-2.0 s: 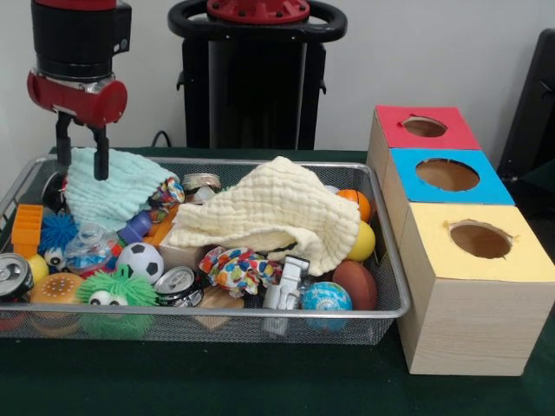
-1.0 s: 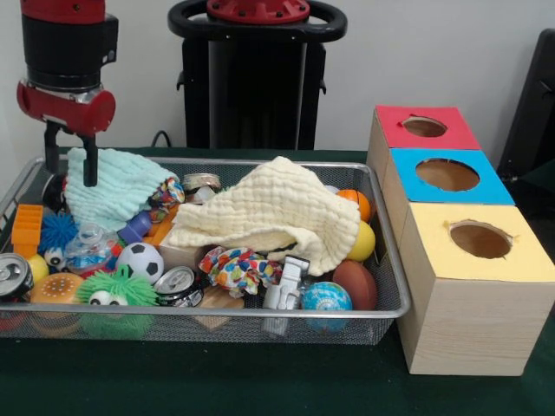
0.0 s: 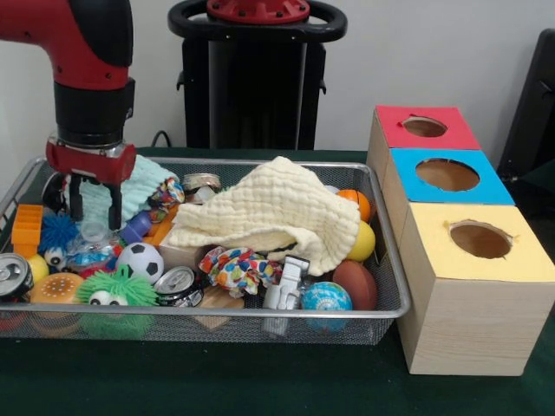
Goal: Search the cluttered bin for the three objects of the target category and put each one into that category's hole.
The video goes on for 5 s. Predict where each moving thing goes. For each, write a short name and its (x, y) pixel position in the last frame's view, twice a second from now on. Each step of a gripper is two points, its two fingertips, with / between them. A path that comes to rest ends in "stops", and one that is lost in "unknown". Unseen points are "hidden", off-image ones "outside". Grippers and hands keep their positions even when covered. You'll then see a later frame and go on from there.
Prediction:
light blue cloth: (113, 188) (111, 194) (108, 195) (110, 187) (120, 168) (150, 169) (169, 180) (186, 179) (224, 166) (222, 167) (180, 177)
multicolored spiky caterpillar toy: (101, 257) (101, 258) (101, 257) (111, 242) (135, 209) (183, 191) (207, 188) (227, 192) (253, 185) (252, 185) (218, 198)
crushed clear plastic bottle: (92, 248) (96, 245) (97, 245) (96, 249) (96, 259) stops
gripper: (107, 226)/(79, 220) (111, 242)/(82, 236) (115, 252)/(86, 246) (101, 240)/(100, 240) (137, 186)/(137, 186) (199, 170)/(198, 170) (231, 180)/(230, 180) (256, 186)/(256, 186) (300, 189)/(300, 189) (297, 188)/(296, 188) (247, 188)/(247, 188)

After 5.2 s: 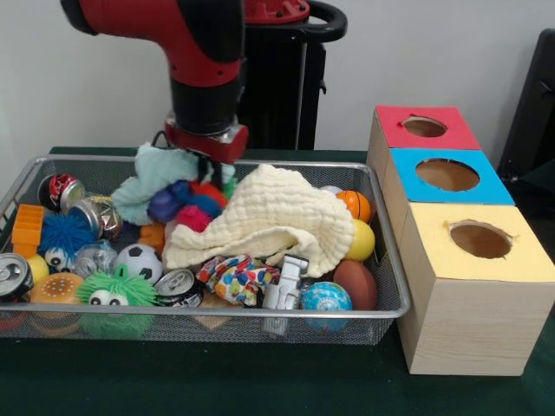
light blue cloth: (163, 180) (113, 183) (90, 184) (94, 186) (102, 186) (103, 188) (108, 191) (104, 190) (104, 189) (109, 189) (115, 191)
multicolored spiky caterpillar toy: (204, 203) (159, 206) (138, 212) (140, 219) stops
gripper: (173, 188)/(173, 188) (118, 190)/(115, 188) (128, 199)/(103, 190) (123, 201)/(96, 193) (103, 210)/(72, 200) (105, 240)/(75, 232) (107, 246)/(78, 240) (86, 223)/(55, 214) (50, 196)/(17, 184) (63, 225)/(33, 215) (73, 244)/(43, 236)

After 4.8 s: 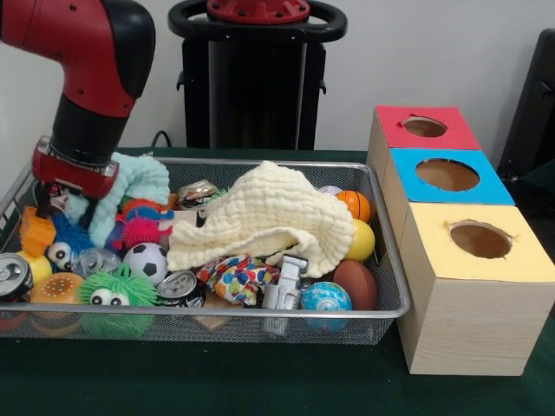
light blue cloth: (114, 191) (116, 192) (112, 191) (111, 189) (123, 191) (147, 195) (169, 198) (191, 198) (206, 196) (203, 195) (192, 191)
multicolored spiky caterpillar toy: (142, 222) (144, 223) (144, 223) (147, 224) (158, 224) (173, 226) (182, 226) (207, 222) (225, 218) (221, 218) (203, 219)
blue spiky toy with eyes: (68, 243) (62, 246) (57, 245) (56, 244) (63, 246) (86, 250) (108, 252) (148, 250) (174, 248) (169, 247) (150, 237)
orange building block: (36, 231) (21, 234) (14, 235) (15, 235) (24, 231) (54, 231) (81, 233) (117, 231) (140, 231) (135, 230) (115, 219)
cream cloth: (271, 219) (271, 219) (271, 219) (271, 219) (271, 219) (275, 218) (280, 218) (288, 216) (293, 216) (291, 216) (285, 216)
small soccer ball: (146, 264) (147, 264) (147, 265) (148, 265) (148, 265) (160, 273) (177, 276) (203, 282) (222, 285) (219, 285) (212, 286)
green spiky toy with eyes: (117, 302) (117, 302) (117, 302) (117, 302) (117, 302) (120, 302) (126, 303) (134, 303) stops
crushed red and black can: (53, 192) (53, 194) (53, 194) hidden (55, 198) (62, 199) (63, 199) (63, 199) (63, 199) (63, 199) (60, 204)
crushed black can: (181, 292) (182, 293) (182, 293) (182, 293) (182, 294) (194, 302) (206, 305) (229, 309) (240, 314) (238, 313) (235, 310)
crushed clear plastic bottle: (97, 264) (98, 266) (98, 266) (97, 267) (98, 268) (114, 276) (135, 281) (164, 286) (177, 289) (175, 287) (168, 280)
colorful dotted wrapper: (238, 278) (238, 278) (238, 278) (238, 278) (238, 278) (245, 279) (251, 278) (259, 273) (265, 270) (263, 270) (260, 272)
gripper: (68, 229)/(38, 220) (71, 244)/(41, 236) (60, 247)/(31, 240) (35, 242)/(34, 242) (60, 238)/(59, 238) (97, 242)/(97, 242) (121, 243)/(121, 243) (166, 238)/(165, 238) (187, 234)/(186, 234) (182, 232)/(182, 232) (157, 224)/(156, 224)

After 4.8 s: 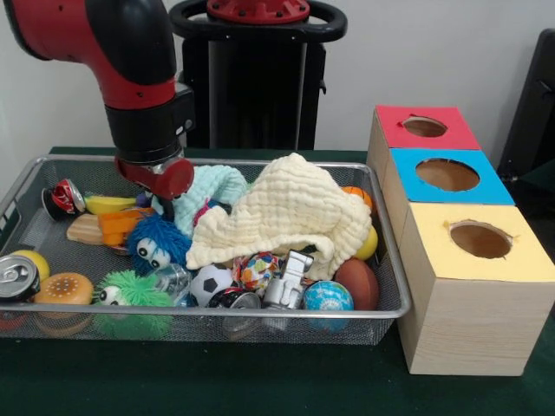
light blue cloth: (199, 194) (182, 186) (165, 182) (154, 184) (153, 185) (157, 188) (156, 196) stops
multicolored spiky caterpillar toy: (212, 218) (191, 222) (176, 225) stops
blue spiky toy with eyes: (160, 244) (136, 227) (113, 213) (91, 207) (87, 208) (96, 219) (106, 227) stops
orange building block: (124, 227) (101, 207) (78, 191) (58, 179) (54, 178) (61, 185) (73, 198) stops
small soccer ball: (213, 286) (209, 286) (206, 286) (205, 287) (205, 287) (205, 287) (205, 287) (205, 287) (205, 287) (205, 287) (197, 286)
crushed red and black can: (63, 199) (56, 212) (48, 225) (45, 230) (44, 230) (45, 234) (56, 243) stops
crushed clear plastic bottle: (171, 284) (165, 274) (160, 266) stops
gripper: (167, 230)/(166, 229) (138, 206)/(137, 206) (113, 194)/(111, 193) (99, 193)/(79, 182) (100, 197)/(78, 186) (103, 198)/(82, 188) (96, 202)/(72, 192) (96, 207)/(68, 196) (127, 178)/(98, 166) (167, 166)/(138, 155) (195, 163)/(165, 153)

